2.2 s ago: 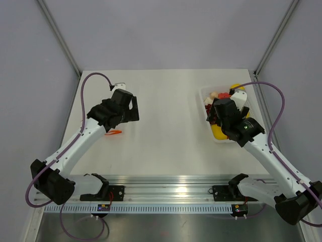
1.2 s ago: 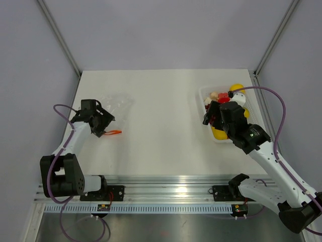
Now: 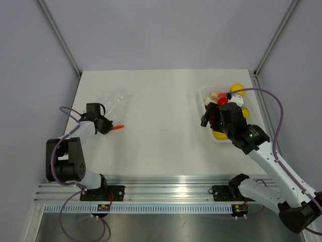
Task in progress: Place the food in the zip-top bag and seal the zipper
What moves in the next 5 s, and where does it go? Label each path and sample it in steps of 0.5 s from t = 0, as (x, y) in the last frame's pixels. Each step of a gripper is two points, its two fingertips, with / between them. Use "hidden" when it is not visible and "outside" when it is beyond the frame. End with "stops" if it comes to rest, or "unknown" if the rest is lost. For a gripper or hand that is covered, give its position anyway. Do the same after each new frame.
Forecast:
clear zip-top bag with orange zipper: (111, 109) (111, 109) (111, 109) (111, 109) (116, 110) (134, 106) (144, 106) (148, 109) (152, 114) (158, 117) (158, 120)
robot's left gripper: (112, 127)/(112, 127) (123, 124)/(123, 124) (117, 107)/(132, 102) (114, 118)/(126, 118) (123, 121)/(123, 121) (144, 110)/(144, 110) (155, 109)/(155, 109) (155, 108)/(155, 108) (150, 108)/(156, 104) (131, 110)/(144, 108) (148, 130)/(158, 133)
robot's right gripper: (202, 118)/(220, 123) (187, 126)/(205, 127) (187, 125)/(204, 126) (187, 124)/(204, 126) (187, 126)/(204, 128) (182, 129)/(198, 131) (158, 137)/(173, 132) (154, 134)/(169, 130) (162, 126)/(162, 126) (161, 123)/(161, 123) (160, 122)/(160, 122)

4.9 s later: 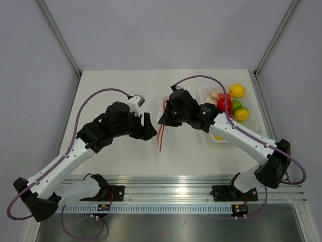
clear zip-top bag with orange zipper: (158, 120) (157, 120) (156, 120) (151, 118) (150, 118) (152, 121) (154, 126) (159, 128) (165, 128) (165, 128) (166, 125)
robot's left gripper: (146, 129)/(156, 132) (152, 132)/(160, 135) (152, 130)/(160, 132) (158, 129)/(158, 129) (161, 125)/(161, 125) (160, 128)/(160, 128) (157, 118)/(157, 118) (163, 127)/(163, 127) (166, 125)/(176, 128) (168, 122)/(173, 123) (164, 119)/(164, 119)
robot's right gripper: (160, 122)/(160, 122) (159, 124)/(159, 124) (160, 123)/(160, 123) (157, 120)/(169, 123) (163, 120)/(175, 122) (169, 119)/(169, 119) (176, 132)/(176, 132) (183, 130)/(183, 130) (181, 127)/(181, 127) (177, 128)/(177, 128) (180, 127)/(180, 127)

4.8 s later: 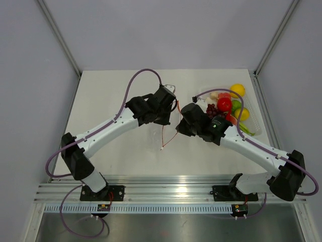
clear zip-top bag with orange zipper: (164, 127) (168, 124) (169, 120) (170, 118) (171, 116) (173, 116) (174, 117) (180, 117) (183, 118) (182, 117) (186, 119)
red tomato: (224, 104) (224, 104) (224, 104) (224, 104) (224, 104) (224, 105) (227, 102) (228, 100) (210, 106) (197, 114) (186, 123)
robot's left gripper: (166, 121)/(167, 121) (164, 118)/(164, 118) (172, 112)/(172, 112) (172, 110)/(172, 110) (176, 108)/(176, 108) (178, 108)/(178, 108) (180, 111)/(180, 111) (186, 111)/(186, 111) (189, 110)/(189, 110) stops
robot's right gripper: (177, 128)/(177, 128) (186, 127)/(186, 127) (193, 118)/(204, 120) (220, 106)/(235, 113) (221, 99)/(236, 107) (219, 99)/(232, 106) (221, 99)/(233, 105) (225, 93)/(237, 100) (201, 98)/(212, 105) (195, 104)/(209, 112) (210, 101)/(224, 107)

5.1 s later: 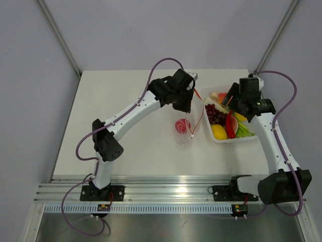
clear zip-top bag with orange zipper: (187, 120) (187, 120) (185, 116) (183, 111) (183, 118) (184, 119) (184, 119) (184, 118) stops
red tomato: (183, 126) (183, 127) (182, 124) (179, 116) (176, 120) (178, 120) (179, 123) (178, 123) stops
red chili pepper: (229, 126) (229, 126) (227, 126) (227, 117) (221, 104) (199, 102) (193, 115) (188, 121) (185, 122) stops
robot's left gripper: (190, 111)/(190, 111) (189, 112)/(189, 112) (186, 104)/(186, 104) (186, 106)/(186, 106) (187, 108)/(187, 108) (186, 112)/(186, 112) (188, 109)/(188, 109) (185, 110)/(185, 110) (182, 109)/(182, 109) stops
robot's right gripper: (224, 102)/(237, 109) (225, 121)/(234, 124) (227, 123)/(230, 124) (232, 109)/(236, 111) (220, 94)/(223, 96) (198, 91)/(201, 93) (195, 106)/(197, 108) (196, 104)/(210, 110) (231, 106)/(246, 114) (227, 124)/(238, 131) (226, 123)/(236, 129)

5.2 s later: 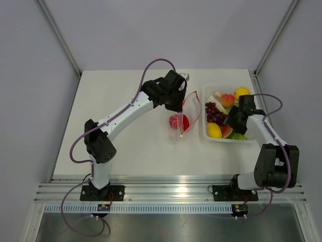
watermelon slice: (228, 128) (228, 125) (232, 116) (224, 103) (204, 103) (192, 112) (187, 125) stops
yellow mango: (214, 131) (213, 130) (213, 129) (213, 131) (213, 131) (213, 131) (213, 131) (213, 131) (214, 130) (220, 121) (211, 114)
robot's left gripper: (182, 111)/(182, 111) (182, 111)/(182, 111) (184, 110)/(184, 110) (187, 110)/(187, 110) (187, 110)/(187, 110) (188, 109)/(188, 109) (188, 110)/(188, 110) (187, 111)/(187, 111) stops
robot's right gripper: (225, 126)/(235, 131) (227, 129)/(235, 133) (236, 116)/(243, 120) (234, 99)/(241, 103) (202, 104)/(209, 107) (194, 111)/(201, 113) (209, 106)/(223, 112) (213, 126)/(227, 134) (209, 130)/(219, 135) (217, 120)/(228, 125) (207, 106)/(219, 110)

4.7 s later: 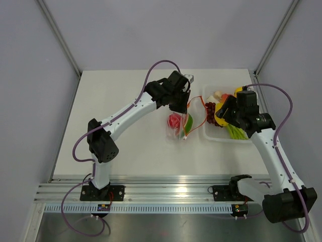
watermelon slice: (186, 125) (186, 125) (179, 128) (176, 130) stops
yellow mango: (222, 114) (205, 114) (192, 122) (188, 126) stops
robot's right gripper: (218, 114)/(229, 120) (197, 109)/(209, 112) (199, 106)/(216, 111) (233, 111)/(248, 120) (235, 114)/(249, 123) (236, 115)/(245, 121) (243, 117)/(246, 119) (233, 117)/(248, 126) (234, 114)/(249, 123) (236, 115)/(248, 122) (238, 108)/(250, 117)

